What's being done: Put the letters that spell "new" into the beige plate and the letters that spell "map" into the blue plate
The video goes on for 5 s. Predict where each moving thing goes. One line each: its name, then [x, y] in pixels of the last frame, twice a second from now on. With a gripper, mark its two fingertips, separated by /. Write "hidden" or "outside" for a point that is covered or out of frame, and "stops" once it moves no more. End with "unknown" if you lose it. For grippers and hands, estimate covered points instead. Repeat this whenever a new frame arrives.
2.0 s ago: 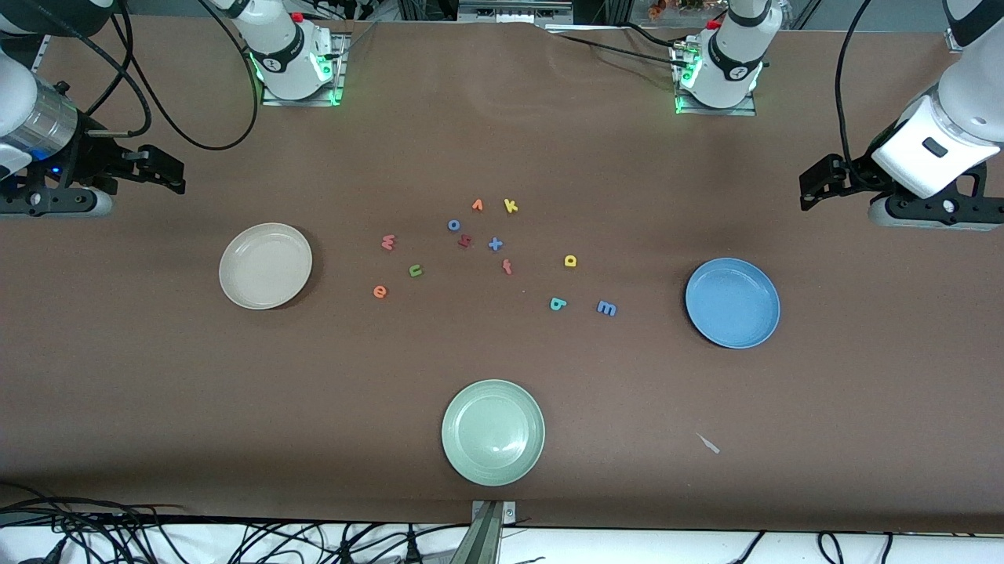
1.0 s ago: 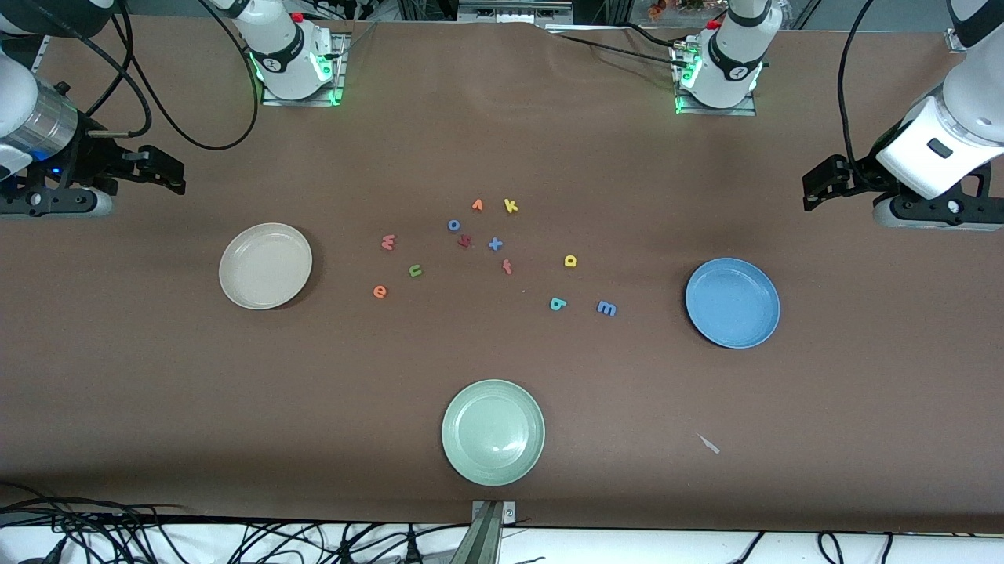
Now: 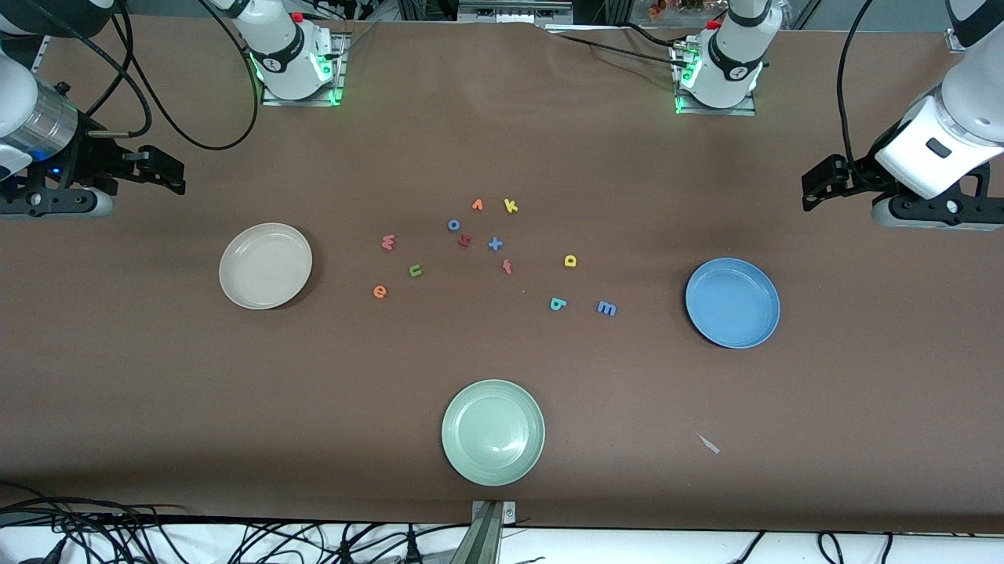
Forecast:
robot's right gripper: [120, 190]/[181, 190] [120, 190]/[181, 190] [120, 190]/[181, 190] [119, 190]/[181, 190] [119, 190]/[181, 190] [119, 193]/[180, 193] [122, 195]/[182, 194] [122, 196]/[183, 195] [131, 201]/[190, 200] [196, 215]/[252, 208] [278, 235]/[327, 230]

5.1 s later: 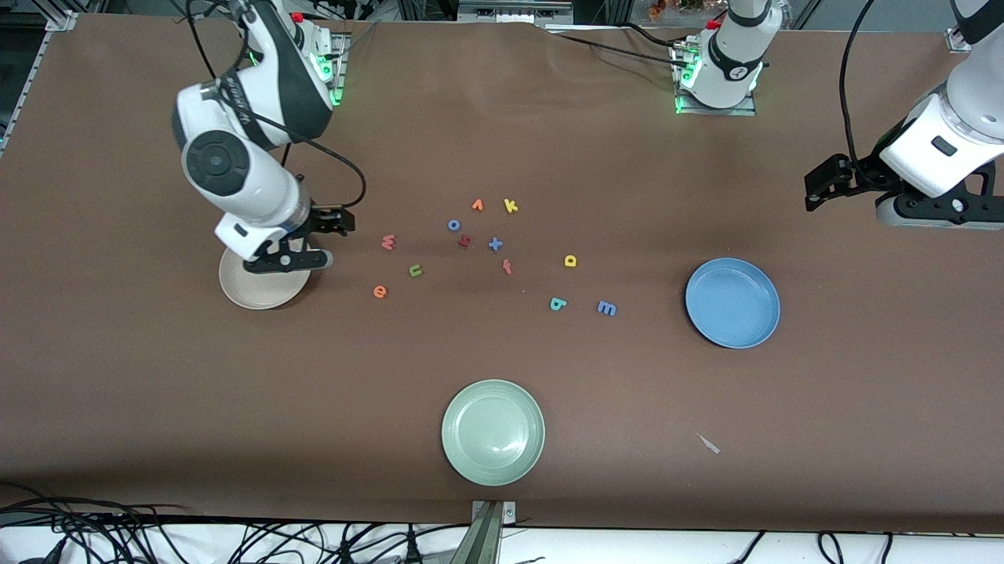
red letter w: [387, 241] [387, 241] [387, 241] [387, 241] [387, 241] [387, 241] [387, 241] [383, 246] hidden hidden [279, 271]
robot's left gripper: [808, 205]/[872, 208] [804, 209]/[867, 211] [736, 237]/[793, 242] [655, 256]/[706, 262] [614, 286]/[659, 294] [598, 275]/[637, 297] [603, 276]/[624, 316] [607, 287]/[601, 328] [609, 289]/[600, 328] [608, 297]/[603, 320] [606, 306]/[604, 317]
robot's right gripper: [294, 235]/[343, 231] [330, 235]/[373, 235] [356, 232]/[397, 232] [362, 238]/[401, 239] [365, 240]/[402, 242] [370, 239]/[400, 241] [380, 243]/[391, 244] [361, 246]/[373, 247] [302, 261]/[314, 259] [268, 273]/[279, 270] [257, 273]/[293, 262]

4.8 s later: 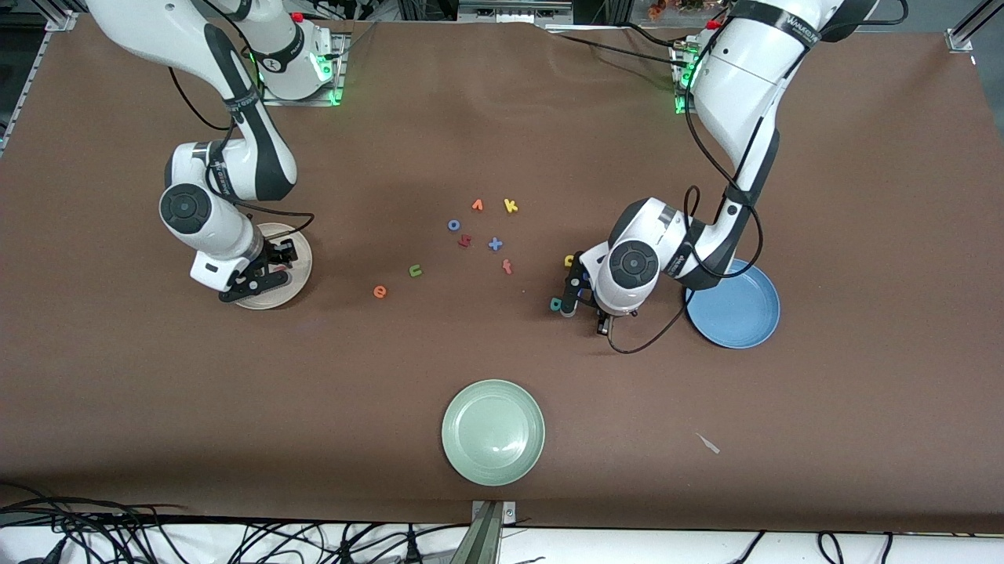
orange letter e: [380, 291] [380, 291] [380, 291] [380, 291] [380, 291] [380, 291] [380, 291] [378, 292] [374, 293] [331, 280] [300, 265]
blue letter m: hidden hidden [700, 312] [728, 317] stops
robot's left gripper: [606, 306]/[603, 316] [619, 311]/[616, 322] [701, 310]/[702, 322] [740, 296]/[741, 308] [724, 287]/[730, 319] [683, 270]/[703, 311] [623, 268]/[655, 300] [558, 277]/[596, 296] [545, 283]/[584, 298] stops
robot's right gripper: [261, 273]/[287, 265] [283, 274]/[326, 266] [338, 272]/[380, 276] [352, 280]/[391, 286] [358, 284]/[397, 289] [363, 284]/[395, 288] [366, 286]/[392, 289] [371, 288]/[386, 290] [369, 290]/[381, 291] [323, 279]/[336, 278] [287, 264]/[299, 261]

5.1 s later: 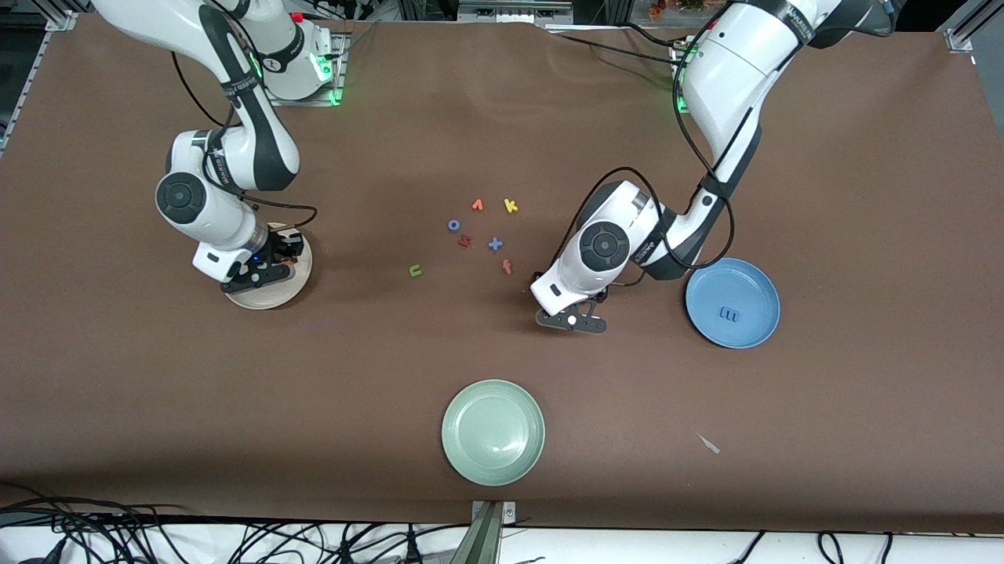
robot's left gripper: [542, 291]/[579, 297] [541, 302]/[576, 307] [543, 301]/[574, 305] [550, 303]/[568, 305] [556, 307]/[571, 309] [610, 306]/[626, 310] [696, 302]/[711, 310] [717, 293]/[730, 302] [704, 283]/[737, 307] [665, 265]/[704, 285] [591, 249]/[632, 258]
robot's right gripper: [280, 262]/[292, 259] [270, 264]/[298, 257] [320, 256]/[361, 253] [361, 258]/[401, 255] [387, 263]/[426, 255] [392, 273]/[430, 262] [398, 272]/[427, 263] [404, 270]/[424, 264] stops

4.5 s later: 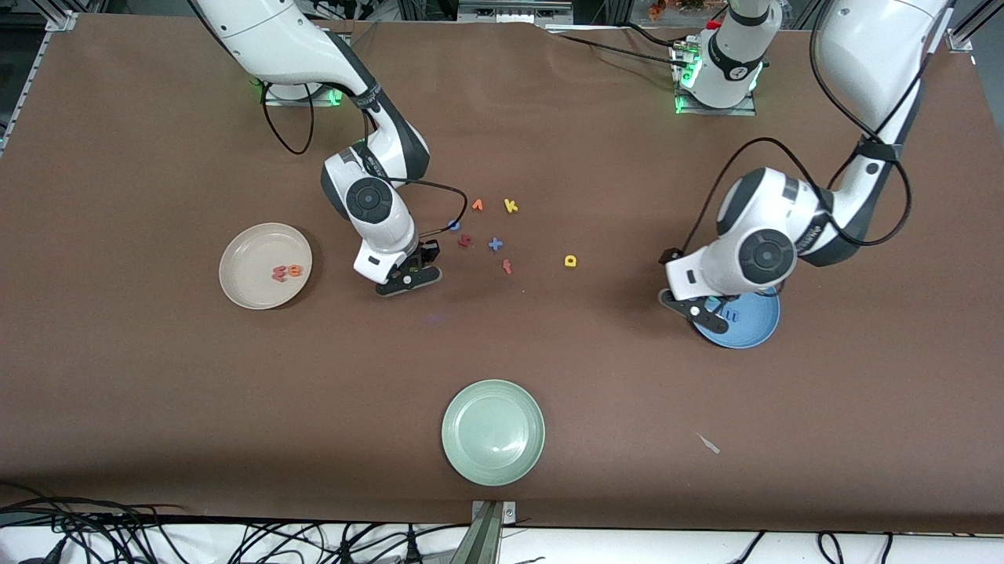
yellow letter a: [569, 260] hidden hidden hidden hidden hidden hidden hidden [744, 299] stops
robot's left gripper: [668, 266]/[707, 287] [596, 249]/[637, 258] [554, 251]/[586, 256] [563, 257]/[587, 260] [563, 260]/[581, 263] [566, 262]/[577, 263] [600, 273]/[612, 275] [686, 295]/[697, 300] [737, 296]/[747, 303] [726, 290]/[750, 307] [717, 281]/[756, 308]
robot's right gripper: [407, 271]/[421, 266] [408, 272]/[422, 268] [410, 273]/[421, 270] [385, 279]/[396, 275] [314, 274]/[325, 269] [273, 262]/[285, 256] [250, 254]/[289, 239] [219, 227]/[267, 210] [204, 214]/[256, 194] [173, 220]/[227, 201] [134, 189]/[191, 172]

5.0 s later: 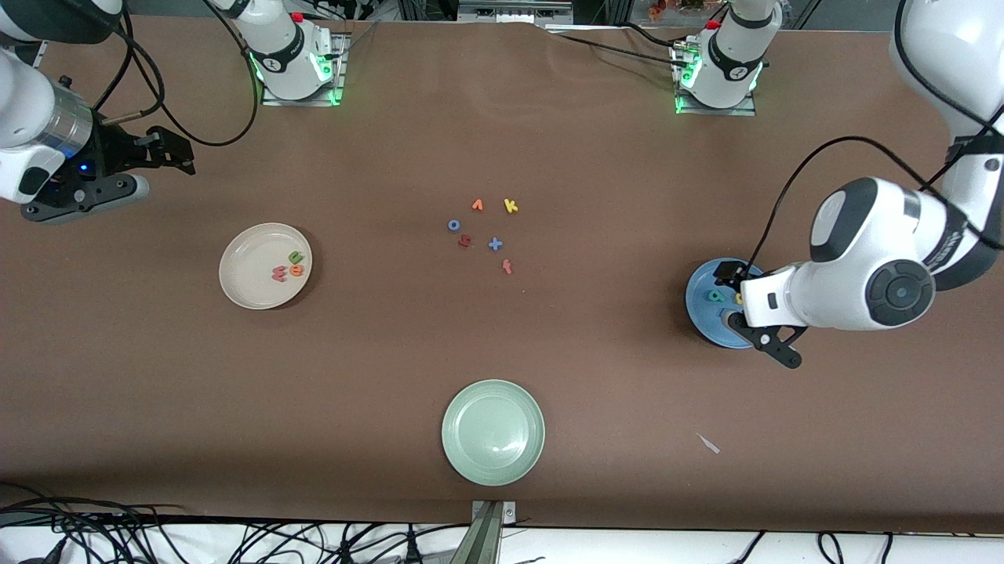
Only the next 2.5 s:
robot's left gripper: [720, 279]/[759, 307] [756, 254]/[810, 285] [804, 244]/[867, 263] [783, 204]/[845, 207] [789, 197]/[851, 200] [789, 196]/[850, 200]
robot's right gripper: [132, 187]/[190, 170] [111, 177]/[170, 165] [108, 172]/[168, 168] stops

